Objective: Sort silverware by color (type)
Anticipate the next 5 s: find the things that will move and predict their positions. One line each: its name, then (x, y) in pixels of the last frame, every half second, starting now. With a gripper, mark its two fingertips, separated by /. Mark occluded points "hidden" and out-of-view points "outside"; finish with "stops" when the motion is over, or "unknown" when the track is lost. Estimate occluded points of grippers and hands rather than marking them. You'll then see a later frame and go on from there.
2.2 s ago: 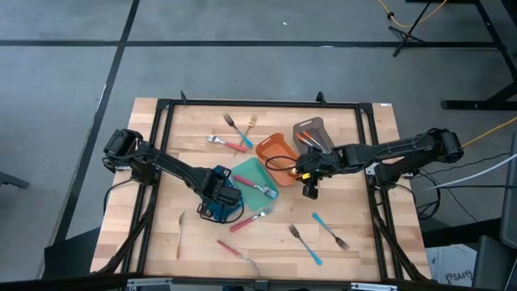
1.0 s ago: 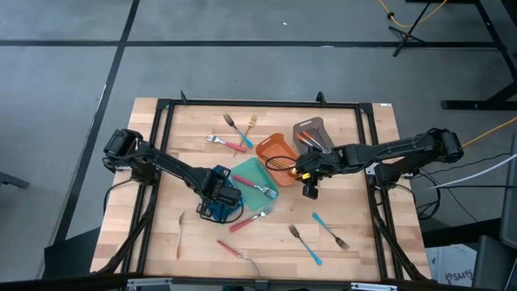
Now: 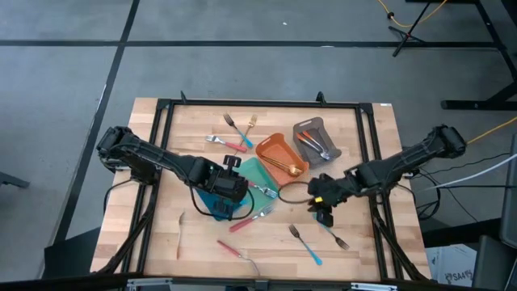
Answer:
blue-handled fork: (305, 245) (305, 245) (305, 245) (305, 245) (305, 245) (305, 245) (305, 245) (306, 243) (307, 241) (304, 234) (295, 218)
robot's left gripper: (240, 183)/(239, 187) (242, 183)/(241, 188) (242, 184)/(241, 188) (242, 183)/(241, 188) (242, 183)/(241, 188) (244, 184)/(243, 188) (244, 184)/(243, 188) (244, 184)/(243, 188) (244, 184)/(243, 188) (242, 185)/(241, 190) (226, 181)/(226, 187)
robot's right gripper: (308, 210)/(309, 205) (314, 229)/(314, 224) (305, 242)/(306, 237) (304, 242)/(306, 237) (302, 242)/(304, 238) (302, 243)/(304, 238) (301, 242)/(303, 237) (302, 240)/(303, 237) (303, 238)/(303, 238) (300, 234)/(300, 234) (289, 216)/(289, 216)

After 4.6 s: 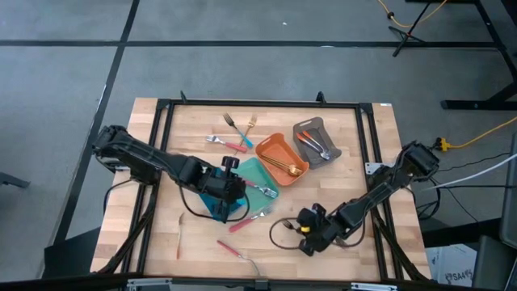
blue-handled fork: (304, 233) (293, 216) (273, 198) (250, 181) (227, 194) (221, 199) stops
robot's left gripper: (241, 186)/(240, 190) (223, 179)/(223, 185) (212, 170)/(212, 176) (202, 154)/(203, 159) (198, 148)/(199, 153) (198, 148)/(199, 153) (198, 148)/(199, 153) (198, 148)/(199, 153) (198, 148)/(199, 154) (198, 151)/(199, 156) (192, 160)/(193, 164)
robot's right gripper: (298, 232)/(298, 232) (288, 213)/(288, 213) (271, 200)/(271, 200) (244, 179)/(244, 179) (219, 193)/(219, 193) (217, 194)/(217, 194) (217, 191)/(217, 191) (218, 192)/(219, 190) (218, 193)/(219, 189) (219, 193)/(219, 189) (233, 187)/(233, 182)

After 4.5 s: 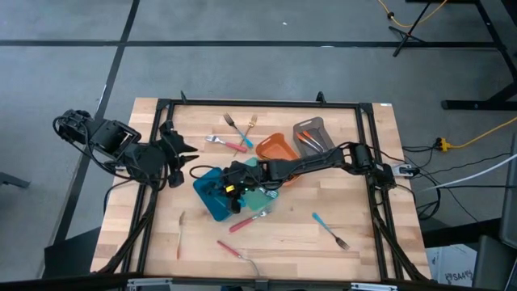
robot's left gripper: (198, 151)/(199, 156) (192, 160)/(193, 164) (192, 177)/(194, 181) (190, 204)/(192, 208) (179, 227)/(183, 230) (175, 233)/(179, 235) (176, 234)/(180, 236) (178, 234)/(182, 236) (178, 236)/(182, 238) (179, 237)/(181, 238) (178, 235)/(178, 235)
robot's right gripper: (219, 193)/(219, 189) (233, 187)/(233, 182) (263, 172)/(263, 167) (291, 164)/(291, 160) (311, 161)/(311, 156) (319, 156)/(320, 152) stops

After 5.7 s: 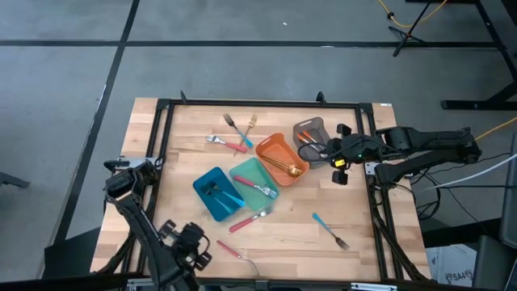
orange-handled fork: hidden hidden hidden hidden (298, 160) (306, 153) (308, 150) (308, 149) stops
robot's left gripper: (193, 233)/(193, 233) (219, 209)/(219, 209) (246, 187)/(246, 187) (277, 171)/(277, 171) (291, 158)/(291, 158) (303, 147)/(303, 147) (314, 142)/(314, 142) (314, 140)/(313, 140) (311, 141)/(311, 141) (308, 143)/(308, 143) (307, 143)/(307, 144)

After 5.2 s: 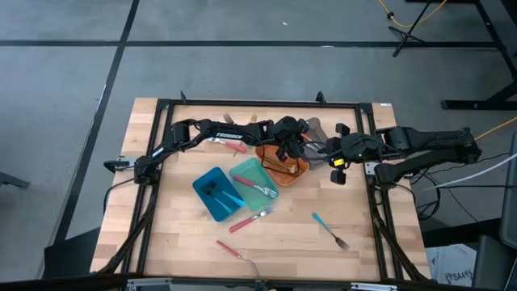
robot's left gripper: (307, 143)/(307, 144) (307, 143)/(307, 143) (308, 142)/(308, 143) (309, 141)/(309, 142) (310, 140)/(308, 143) (310, 140)/(308, 143) (314, 139)/(312, 143) (308, 132)/(307, 136) (287, 121)/(285, 126) (254, 108)/(253, 113) (245, 106)/(244, 110)

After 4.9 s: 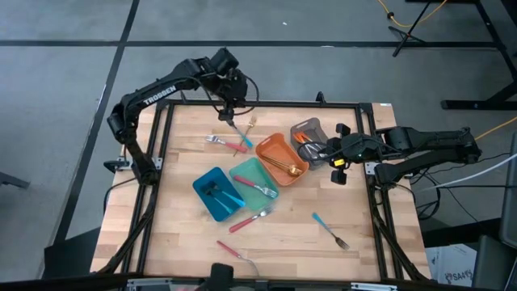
blue-handled fork: (238, 131) (238, 131) (238, 131) (238, 131) (238, 131) (238, 131) (238, 129) (239, 128) (239, 138) (233, 166) (225, 186)
robot's left gripper: (246, 104)/(245, 108) (245, 119)/(243, 123) (243, 127)/(241, 131) (242, 131)/(240, 135) (240, 130)/(238, 134) (240, 131)/(238, 134) (239, 132)/(239, 132) (237, 122)/(237, 123) (242, 139)/(241, 139) (239, 171)/(238, 171) (228, 190)/(227, 191)

